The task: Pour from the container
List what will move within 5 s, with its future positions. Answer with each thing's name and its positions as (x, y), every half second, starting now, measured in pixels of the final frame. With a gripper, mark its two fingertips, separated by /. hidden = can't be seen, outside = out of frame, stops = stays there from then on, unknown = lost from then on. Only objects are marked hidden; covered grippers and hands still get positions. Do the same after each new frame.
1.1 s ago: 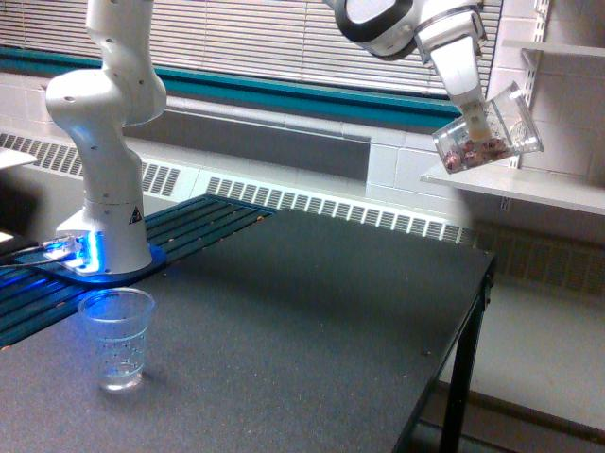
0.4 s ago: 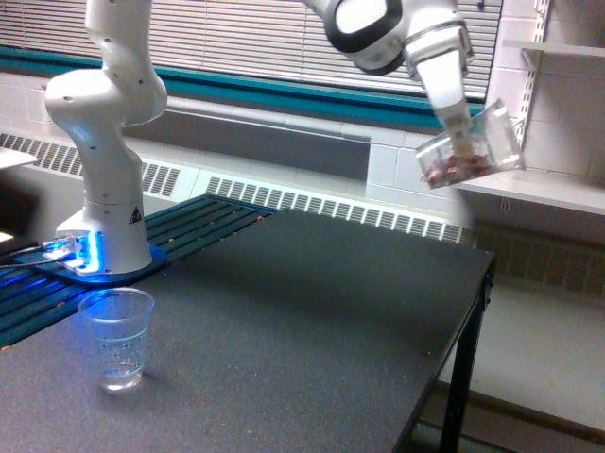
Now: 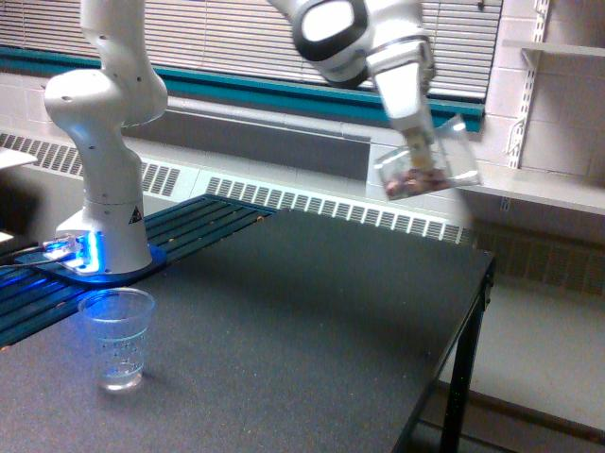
clear plastic container: (427, 162) (352, 162) (266, 206) (214, 222) (179, 227) (157, 234) (135, 240) (112, 246) (101, 259) stops
red wrapped candies: (415, 182) (337, 182) (249, 219) (193, 234) (162, 238) (141, 243) (121, 247) (98, 252) (88, 265) (88, 267) (92, 269)
gripper: (424, 173)/(424, 174) (354, 173)/(356, 174) (270, 209)/(273, 210) (208, 234)/(212, 234) (175, 231)/(179, 232) (154, 239)/(159, 240) (128, 240)/(133, 241) (104, 244)/(110, 245) (93, 258)/(99, 259) (91, 262)/(96, 263) (98, 258)/(103, 259)

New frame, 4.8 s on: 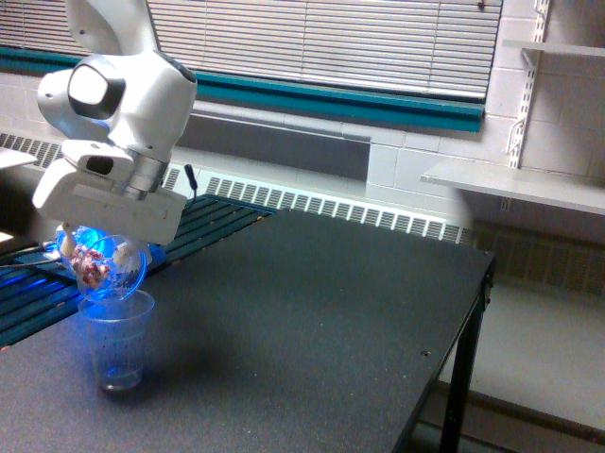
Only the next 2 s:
red wrapped candies: (89, 267) (97, 271) (107, 297) (118, 338) (128, 371)

